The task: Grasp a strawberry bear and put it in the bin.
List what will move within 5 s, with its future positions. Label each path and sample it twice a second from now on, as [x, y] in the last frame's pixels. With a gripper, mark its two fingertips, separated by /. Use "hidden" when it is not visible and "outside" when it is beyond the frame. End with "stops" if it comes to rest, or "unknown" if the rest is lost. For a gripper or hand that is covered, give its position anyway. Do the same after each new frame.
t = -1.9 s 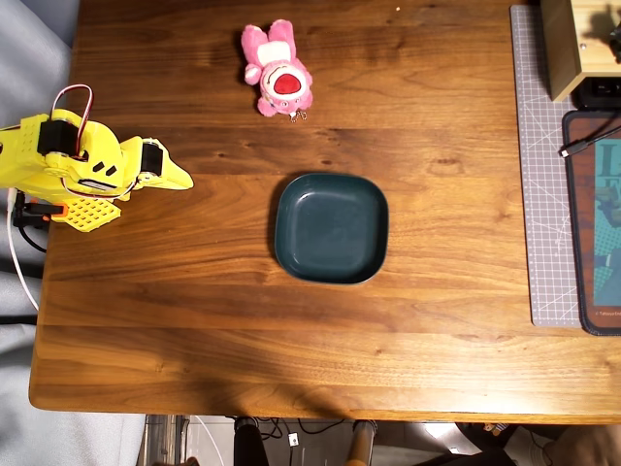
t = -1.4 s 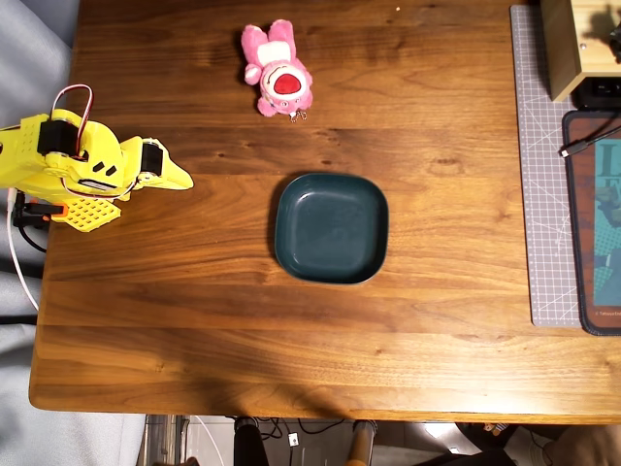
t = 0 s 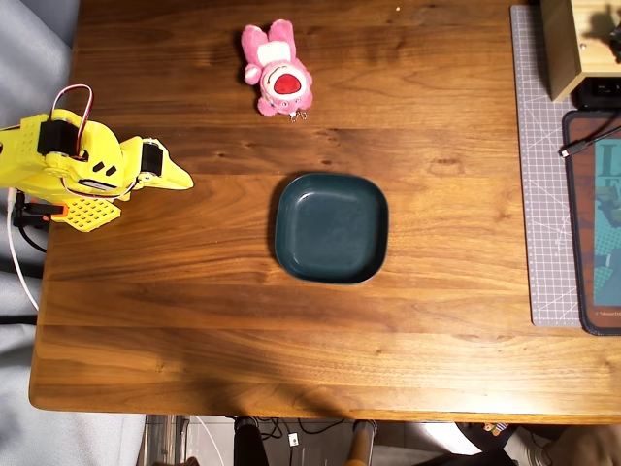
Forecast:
pink plush bear: [278, 69] [278, 69] [278, 69] [278, 69] [278, 69] [278, 69] [279, 68] [282, 65] [278, 63] [276, 65] [265, 71]
yellow gripper: [192, 183]/[189, 185] [192, 183]/[189, 185] [192, 183]/[189, 185] [194, 183]/[191, 185] [209, 119]/[193, 134] [261, 70]/[224, 100] [282, 66]/[236, 97] [300, 69]/[247, 96] [295, 56]/[244, 84] [296, 65]/[246, 90] [280, 70]/[249, 87]

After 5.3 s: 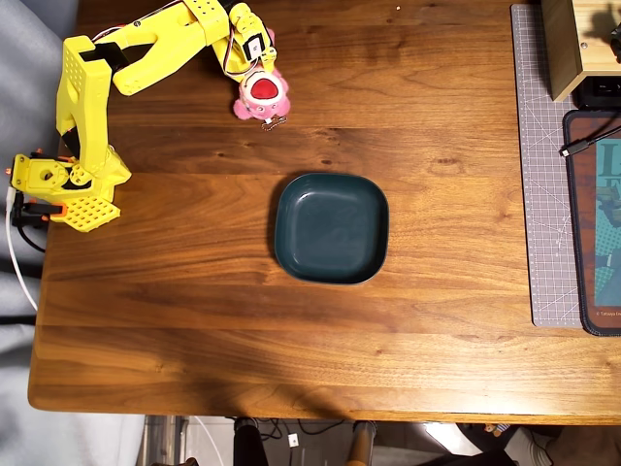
pink plush bear: [258, 75] [294, 99] [319, 196] [328, 208] [330, 205] [332, 206] [331, 214] [331, 221] [331, 227] stops
yellow gripper: [270, 73]/[250, 85] [306, 100]/[287, 105] [331, 200]/[313, 197] [339, 212]/[322, 209] [341, 209]/[325, 206] [331, 204]/[316, 202] [275, 178]/[264, 178] [219, 152]/[211, 155] [180, 138]/[175, 143] [199, 167]/[195, 169] [192, 170]/[189, 172]

